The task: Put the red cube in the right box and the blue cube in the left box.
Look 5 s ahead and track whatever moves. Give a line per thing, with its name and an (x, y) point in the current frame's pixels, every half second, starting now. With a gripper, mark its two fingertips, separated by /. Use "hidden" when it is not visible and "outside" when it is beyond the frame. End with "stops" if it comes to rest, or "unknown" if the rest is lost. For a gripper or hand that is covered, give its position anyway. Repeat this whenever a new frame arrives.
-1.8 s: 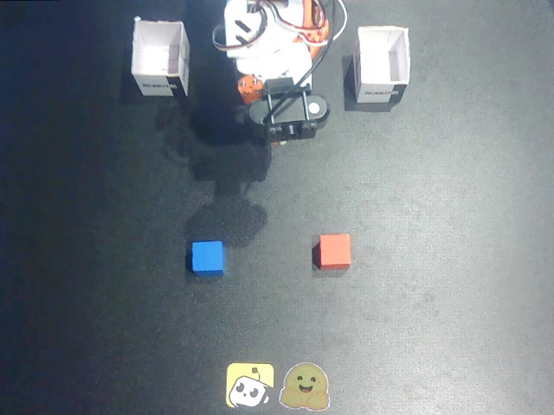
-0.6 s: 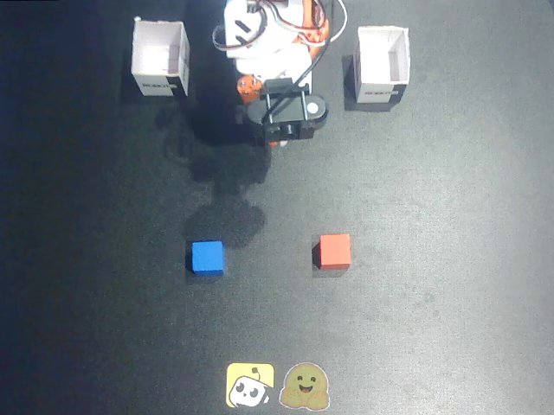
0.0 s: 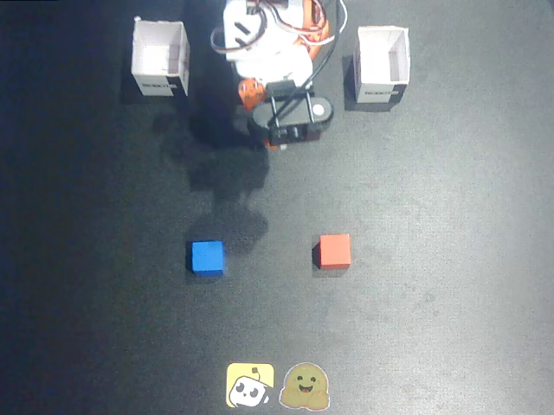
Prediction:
red cube: (334, 252) (334, 252) (334, 252) (334, 252) (334, 252) (334, 252) (334, 251) (332, 249) (331, 247) (255, 204) (190, 154)
gripper: (278, 146)/(278, 146) (304, 173)/(303, 173) (325, 203)/(307, 206) (348, 232)/(316, 238) (357, 244)/(312, 253) (357, 248)/(314, 256) (356, 252)/(315, 258) (358, 261)/(333, 264) (343, 250)/(319, 252) (272, 230)/(246, 230) (209, 176)/(184, 170)

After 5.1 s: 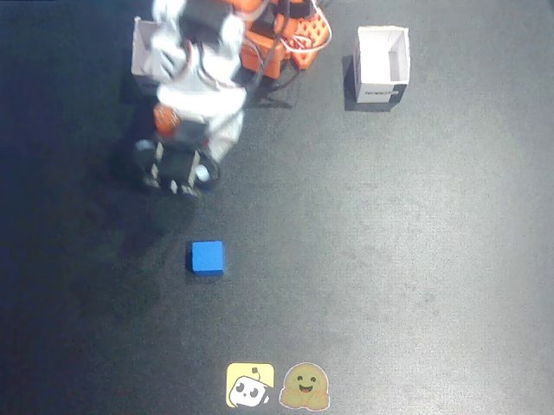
red cube: (183, 144) (154, 98) (135, 52) (142, 37) (151, 39) (158, 61) stops
gripper: (201, 167)/(176, 159) (163, 117)/(141, 104) (139, 67)/(124, 48) (139, 43)/(129, 21) (144, 46)/(136, 24) (145, 50)/(132, 23) (142, 67)/(138, 61) (195, 120)/(195, 120) (256, 122)/(256, 122) (287, 130)/(287, 130) (286, 142)/(286, 142)

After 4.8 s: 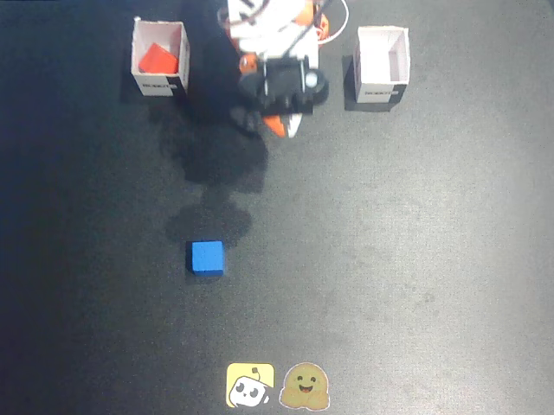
gripper: (286, 135)/(286, 135) (276, 146)/(276, 146) (262, 153)/(262, 153) (246, 211)/(225, 208) (231, 238)/(200, 231) (225, 236)/(189, 228) (234, 251)/(198, 243) (237, 252)/(200, 244) (230, 243)/(194, 236) (220, 253)/(183, 246) (222, 258)/(187, 251)

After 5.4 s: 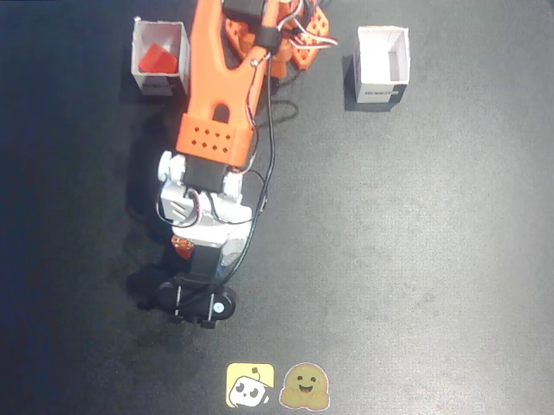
blue cube: (205, 260) (206, 259) (237, 224) (304, 176) (349, 138) (389, 104) (428, 69) (410, 48) (391, 41) (387, 62) (383, 73)
gripper: (224, 263)/(196, 258) (223, 268)/(198, 264) (240, 233)/(213, 228) (320, 184)/(292, 185) (386, 148)/(360, 158) (421, 100)/(400, 116) (434, 58)/(416, 77) (416, 39)/(400, 59) (396, 33)/(379, 53) (406, 36)/(386, 62) (407, 41)/(399, 50)

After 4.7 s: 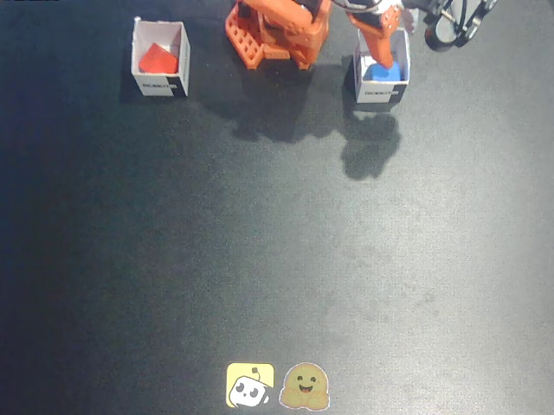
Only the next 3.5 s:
gripper: (407, 37)/(387, 62) (412, 50)/(408, 55) (433, 76)/(431, 78) (395, 118)/(392, 119) (284, 139)/(282, 138) (272, 135)/(272, 135) (278, 135)/(278, 135) (276, 142)/(275, 142)

